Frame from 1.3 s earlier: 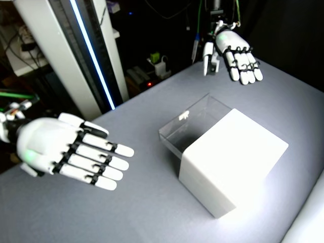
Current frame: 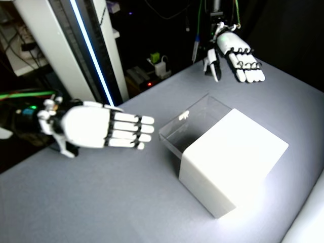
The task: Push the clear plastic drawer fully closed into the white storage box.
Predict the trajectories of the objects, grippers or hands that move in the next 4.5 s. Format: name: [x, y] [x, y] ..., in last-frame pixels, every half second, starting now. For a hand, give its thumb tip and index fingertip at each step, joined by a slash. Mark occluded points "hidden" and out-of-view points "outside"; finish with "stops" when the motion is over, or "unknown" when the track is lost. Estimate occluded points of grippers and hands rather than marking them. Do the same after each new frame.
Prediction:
clear plastic drawer: [206, 135] [206, 135] [206, 135] [212, 140] [219, 146] [231, 155] stops
left robot hand: [123, 111]/[153, 120] [137, 103]/[168, 107] [149, 96]/[182, 97] [152, 100]/[188, 100] [156, 104]/[195, 105] [165, 108]/[205, 112] [164, 104]/[203, 108] [143, 95]/[181, 96] [118, 109]/[147, 119] [103, 124]/[123, 145]
right robot hand: [217, 81]/[242, 81] [220, 80]/[246, 79] [223, 79]/[250, 77] [223, 79]/[250, 76] [222, 78]/[251, 76] [223, 78]/[250, 76] [223, 78]/[251, 75] [223, 76]/[253, 71] [218, 72]/[254, 65] [215, 68]/[257, 61]

